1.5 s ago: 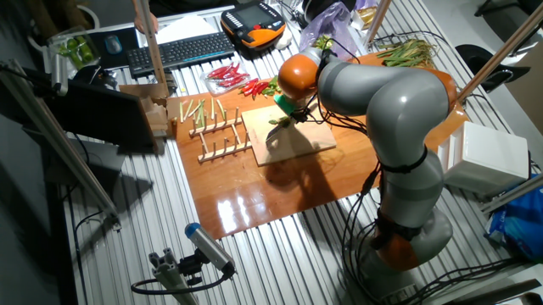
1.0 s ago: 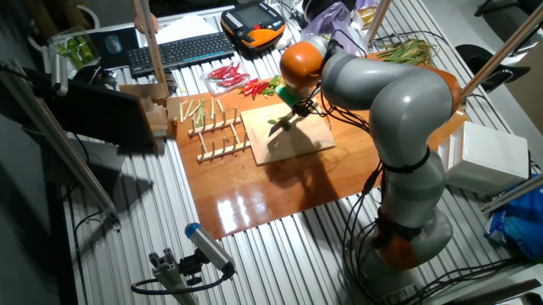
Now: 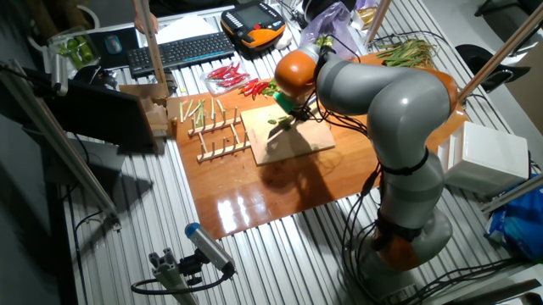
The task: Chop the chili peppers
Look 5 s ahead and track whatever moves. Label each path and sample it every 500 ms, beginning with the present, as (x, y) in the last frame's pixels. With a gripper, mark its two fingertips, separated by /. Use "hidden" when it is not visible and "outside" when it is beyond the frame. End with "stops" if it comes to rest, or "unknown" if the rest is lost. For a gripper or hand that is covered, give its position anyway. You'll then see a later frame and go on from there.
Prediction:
knife: (291, 119) (290, 121) (289, 123) (291, 121) (292, 118) (291, 119) (288, 114) (286, 110) (283, 106) (284, 106) (288, 110)
gripper: (294, 115)/(295, 116) (293, 117)/(293, 117) (293, 117)/(293, 118) (292, 118)/(292, 118) (294, 114)/(295, 114) (294, 115)/(295, 116) (294, 114)/(294, 115) (287, 106)/(287, 107) (286, 103)/(286, 104) (286, 104)/(286, 104) (290, 107)/(290, 107)

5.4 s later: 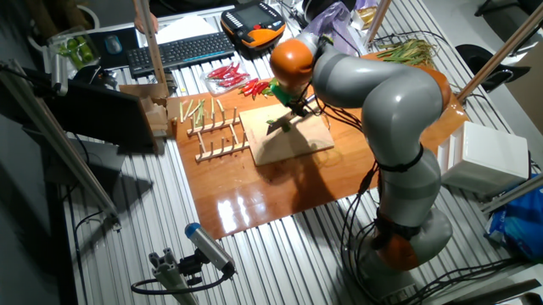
knife: (289, 115) (291, 119) (289, 123) (289, 123) (288, 125) (288, 125) (288, 121) (287, 116) (286, 111) (281, 109) (278, 108)
gripper: (294, 112)/(294, 112) (296, 116)/(296, 116) (295, 118)/(296, 119) (294, 119)/(295, 119) (294, 120)/(294, 120) (293, 121)/(293, 122) (293, 122)/(293, 122) (294, 118)/(294, 118) (288, 107)/(289, 107) (278, 102)/(279, 102) (276, 102)/(277, 102)

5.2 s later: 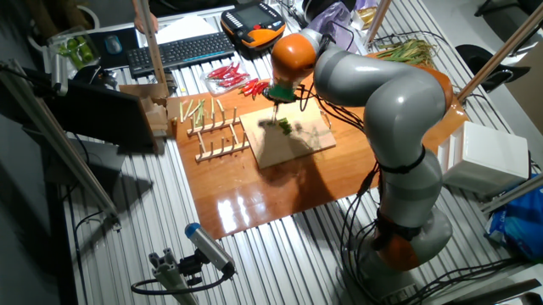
knife: (277, 108) (276, 111) (274, 115) (273, 119) (272, 124) (271, 129) (273, 128) (275, 125) (277, 120) (275, 116) (270, 113)
gripper: (275, 103)/(276, 103) (274, 111)/(274, 111) (273, 114)/(274, 115) (272, 117)/(273, 117) (272, 119)/(272, 119) (271, 119)/(272, 119) (272, 119)/(273, 119) (276, 116)/(277, 116) (278, 114)/(279, 114) (276, 110)/(276, 110) (269, 108)/(270, 108)

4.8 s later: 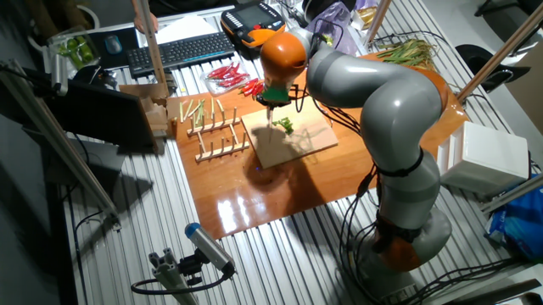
knife: (270, 114) (271, 112) (273, 110) (274, 109) (267, 104) (256, 100) (243, 105) (233, 111) (230, 114) (229, 118) (228, 121)
gripper: (271, 108)/(271, 108) (271, 107)/(271, 107) (271, 107)/(272, 107) (271, 107)/(272, 107) (267, 104)/(268, 104) (252, 95)/(253, 95) (240, 99)/(240, 99) (229, 104)/(230, 104) (229, 105)/(230, 105) (231, 110)/(231, 110) (230, 116)/(231, 116)

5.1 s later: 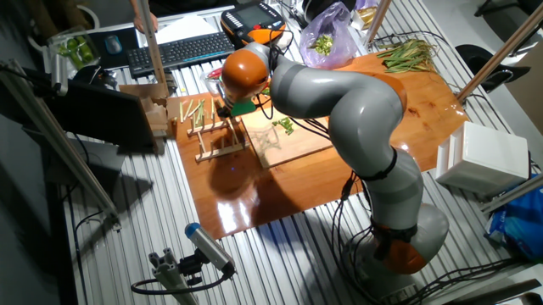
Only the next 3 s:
gripper: (231, 116)/(231, 116) (231, 118)/(231, 118) (231, 120)/(232, 120) (230, 120)/(232, 120) (230, 118)/(232, 118) (233, 107)/(236, 106) (248, 95)/(248, 95)

